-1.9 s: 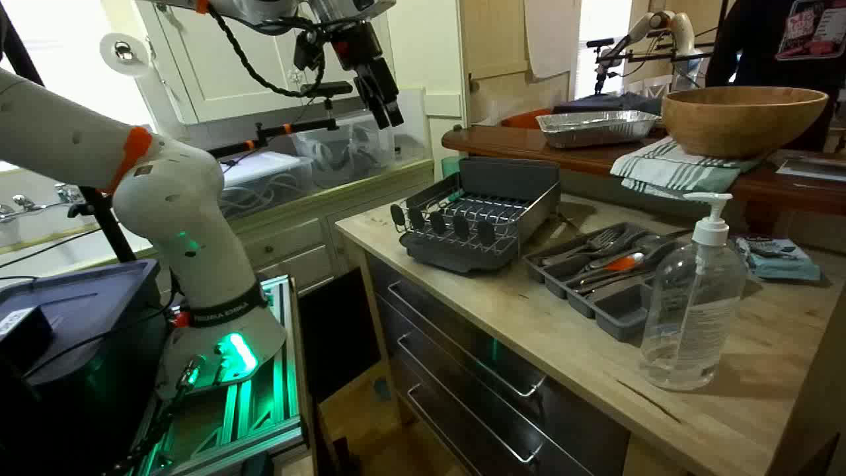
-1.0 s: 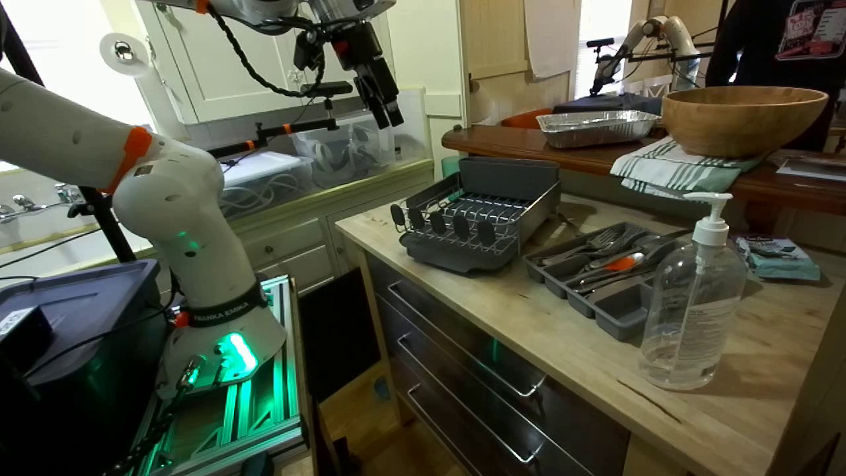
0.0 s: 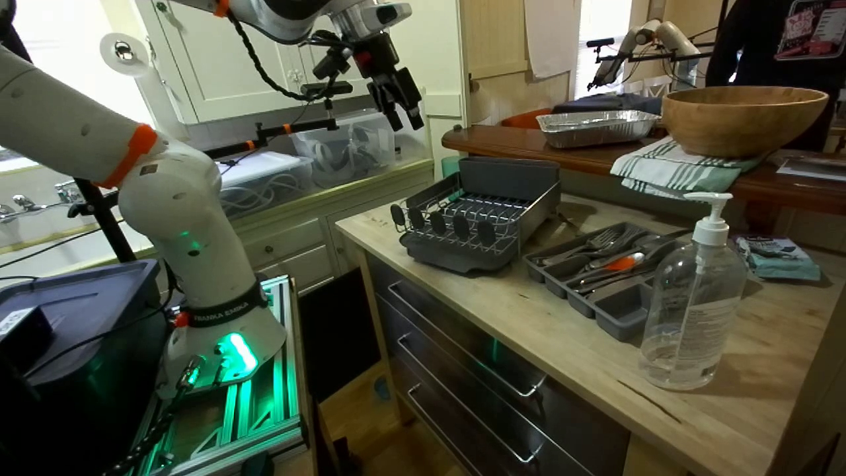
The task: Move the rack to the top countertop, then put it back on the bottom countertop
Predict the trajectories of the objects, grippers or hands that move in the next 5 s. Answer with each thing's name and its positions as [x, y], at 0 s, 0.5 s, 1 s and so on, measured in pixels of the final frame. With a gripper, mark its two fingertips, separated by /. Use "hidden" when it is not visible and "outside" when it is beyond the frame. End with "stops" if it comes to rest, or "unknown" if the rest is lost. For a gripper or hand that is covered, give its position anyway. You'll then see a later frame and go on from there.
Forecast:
gripper: [421, 130]/[401, 132] [457, 169]/[429, 164] [460, 167]/[431, 162] [472, 178]/[443, 175] [483, 206]/[455, 201] [486, 215]/[459, 209] [488, 211]/[462, 204] [482, 214]/[469, 210] [485, 218]/[463, 212] [480, 222]/[468, 218] [475, 220]/[469, 219]

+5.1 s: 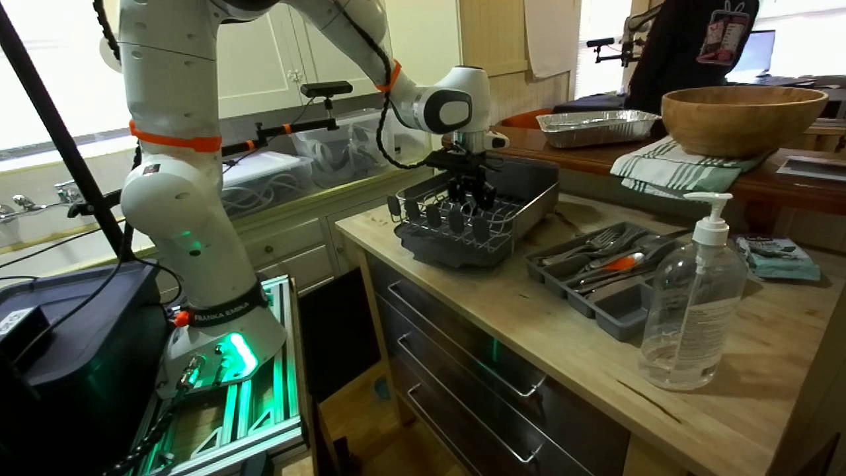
gray dish rack: [476, 210] [467, 209] [465, 197] [461, 173] [456, 141] [457, 130] [462, 138] [476, 124] [489, 111] [486, 109] [477, 112]
gripper: [474, 219]/[469, 218] [467, 218]/[461, 217] [466, 207]/[460, 206] [454, 189]/[448, 187] [461, 147]/[455, 147] [463, 137]/[456, 137] [466, 160]/[460, 160] [490, 149]/[484, 150] [499, 123]/[492, 124] [495, 116]/[489, 117] [483, 120]/[478, 121]

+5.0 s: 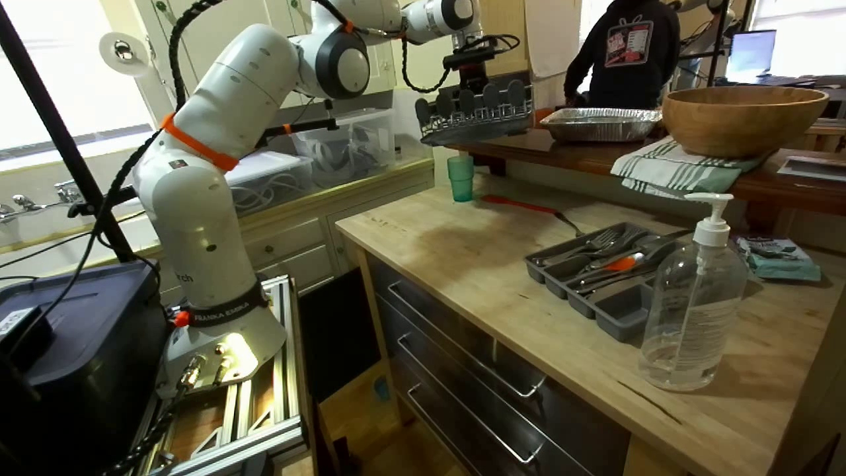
gray dish rack: [477, 112] [473, 115] [475, 130] [477, 130] [480, 130] [481, 130] [481, 130] [478, 129] [472, 126] [466, 123] [461, 124]
gripper: [483, 120]/[478, 121] [479, 121]/[474, 121] [479, 141]/[474, 141] [477, 141]/[473, 141] [481, 141]/[477, 141] [482, 142]/[478, 141] [482, 142]/[478, 142] [478, 142]/[474, 142] [470, 140]/[466, 140] [462, 135]/[458, 135] [452, 138]/[448, 138]

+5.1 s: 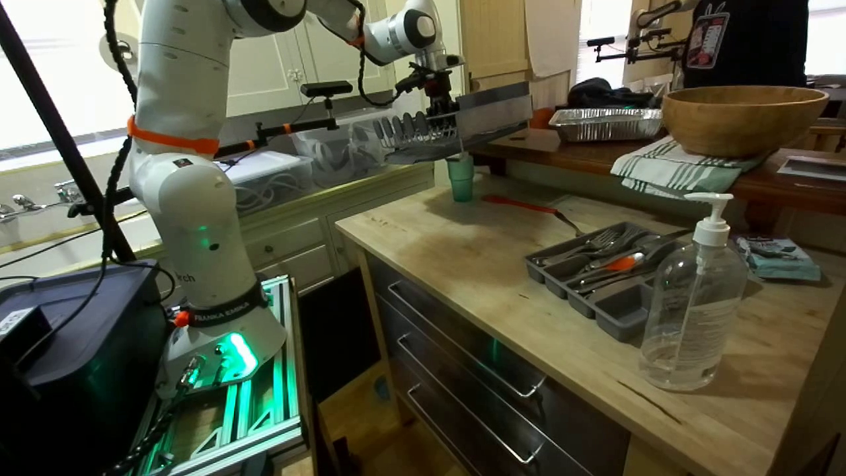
gray dish rack: [460, 124] [453, 134] [448, 146] [446, 153] [443, 169] [436, 187] [431, 198] [426, 206] [448, 205] [474, 193] [476, 194]
green plastic cup: [460, 177] [460, 178] [460, 180] [461, 191] [468, 206] [487, 209] [507, 212] [510, 208] hidden hidden hidden
gripper: [451, 138]/[448, 139] [446, 150]/[443, 151] [442, 159]/[439, 160] [432, 168]/[430, 167] [426, 184]/[425, 184] [427, 198]/[427, 196] [421, 209]/[423, 206] [413, 212]/[417, 209] [431, 209]/[436, 207] [468, 202]/[472, 199] [467, 198]/[471, 196]

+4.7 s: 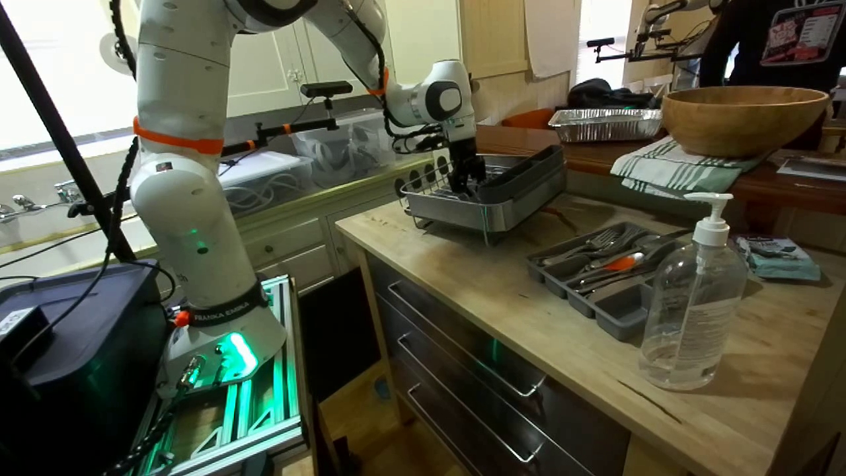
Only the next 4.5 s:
gray dish rack: [482, 189] [473, 197] [464, 209] [459, 220] stops
gripper: [470, 200]/[474, 197] [465, 198]/[469, 196] [447, 209]/[452, 207] [442, 223]/[446, 221] [443, 223]/[447, 221] [448, 222]/[453, 220] [442, 220]/[454, 214] [440, 218]/[456, 210] [438, 217]/[454, 208] [443, 212]/[451, 207]

